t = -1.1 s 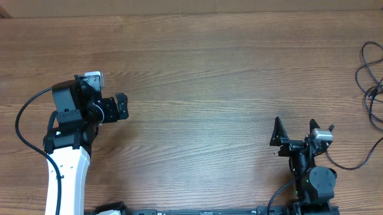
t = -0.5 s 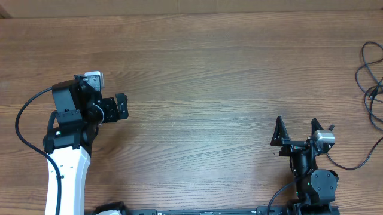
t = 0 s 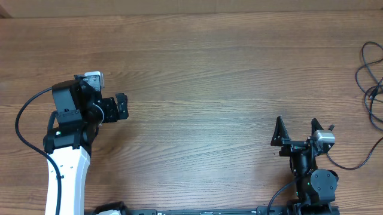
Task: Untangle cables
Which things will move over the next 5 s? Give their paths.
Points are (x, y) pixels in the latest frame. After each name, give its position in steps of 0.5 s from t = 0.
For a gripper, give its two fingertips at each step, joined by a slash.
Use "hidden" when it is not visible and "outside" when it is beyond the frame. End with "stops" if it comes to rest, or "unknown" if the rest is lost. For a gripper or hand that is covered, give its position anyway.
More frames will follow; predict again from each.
robot's left gripper: (95, 101)/(126, 98) (95, 101)/(126, 98) (95, 101)/(126, 98) (95, 102)/(125, 99) (72, 72)/(112, 72) (50, 100)/(104, 104) (71, 138)/(119, 144) (73, 125)/(121, 130) (82, 117)/(126, 119) (94, 116)/(131, 119) (94, 127)/(127, 125)

